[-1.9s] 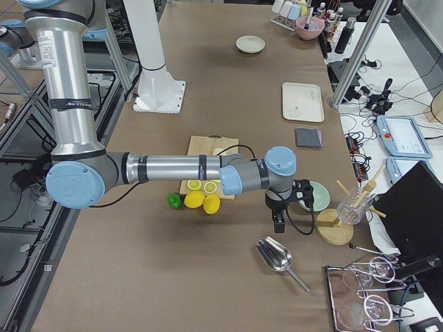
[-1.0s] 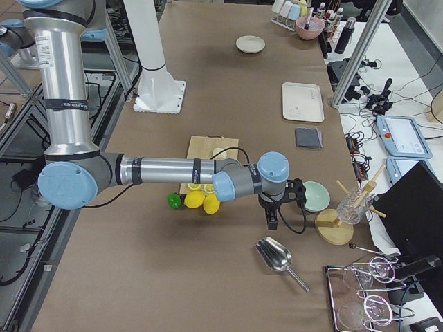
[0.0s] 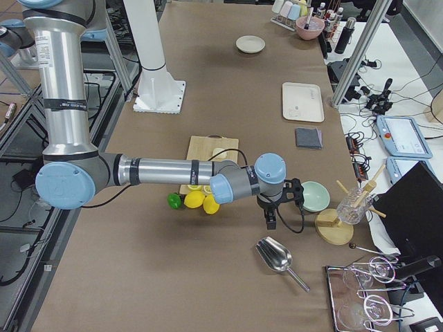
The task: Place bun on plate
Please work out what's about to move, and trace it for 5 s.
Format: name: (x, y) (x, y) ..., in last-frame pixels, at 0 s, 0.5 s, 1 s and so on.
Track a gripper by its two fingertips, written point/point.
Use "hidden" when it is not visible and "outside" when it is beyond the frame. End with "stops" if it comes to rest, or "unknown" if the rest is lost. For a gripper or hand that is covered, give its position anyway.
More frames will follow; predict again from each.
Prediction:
round cream plate: (251, 44) (251, 44) (251, 44) (251, 44) (251, 44) (251, 44) (251, 44) (252, 45) (253, 46) (255, 49) (249, 68)
robot's left gripper: outside/(255, 6) (255, 7)/(255, 13) (256, 18)/(256, 24) (255, 27)/(255, 32) (253, 32)/(253, 37) (252, 34)/(252, 38) (252, 36)/(251, 40) (251, 37)/(251, 40) (251, 39)/(251, 39) (254, 40)/(254, 40) (249, 58)/(249, 58)
robot's right gripper: (266, 202)/(270, 225) (266, 202)/(269, 224) (265, 201)/(269, 224) (265, 200)/(269, 223) (266, 199)/(270, 221) (266, 197)/(270, 220) (265, 197)/(269, 219) (264, 197)/(268, 220) (265, 197)/(268, 219) (270, 189)/(274, 211) (277, 161)/(280, 181)

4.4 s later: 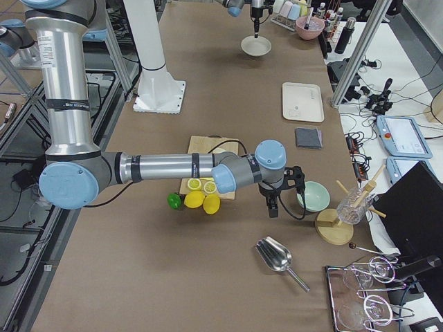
round cream plate: (256, 46) (250, 64) (245, 82) (242, 88) (240, 94) (238, 98) stops
pale bun: (219, 153) (219, 153) (219, 153) (219, 153) (219, 153) (219, 153) (220, 151) (222, 144) (225, 131) (233, 103) (236, 95)
robot's left gripper: (254, 39)/(254, 39) (250, 53)/(250, 53) (241, 75)/(241, 75) (236, 84)/(236, 85) (236, 88)/(236, 88) (236, 87)/(236, 89) (237, 83)/(238, 88) (238, 82)/(240, 87) (247, 67)/(248, 71) (251, 55)/(252, 59) (251, 53)/(252, 58)
robot's right gripper: (269, 191)/(272, 214) (277, 169)/(281, 189) (269, 136)/(272, 154) (250, 125)/(252, 142) (235, 136)/(237, 151) (227, 142)/(228, 157) (221, 147)/(222, 160) (218, 152)/(219, 155) (226, 127)/(227, 129) (233, 97)/(233, 99) (238, 95)/(238, 96)

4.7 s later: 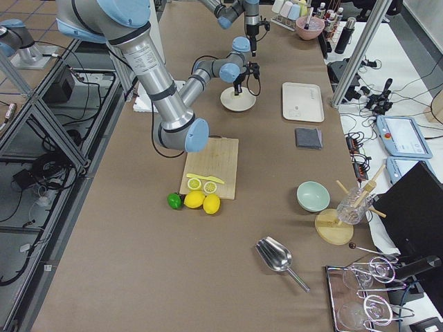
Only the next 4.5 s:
robot's left gripper: (251, 54)/(252, 58) (251, 53)/(253, 58) (251, 53)/(253, 58) (251, 53)/(253, 58) (259, 40)/(261, 45) (264, 10)/(264, 15) outside outside stops
robot's right gripper: (236, 95)/(236, 96) (238, 96)/(238, 97) (234, 99)/(234, 100) (235, 95)/(236, 103) (258, 95)/(259, 107) (278, 138)/(282, 155) (274, 194)/(282, 215) (269, 206)/(277, 228) stops

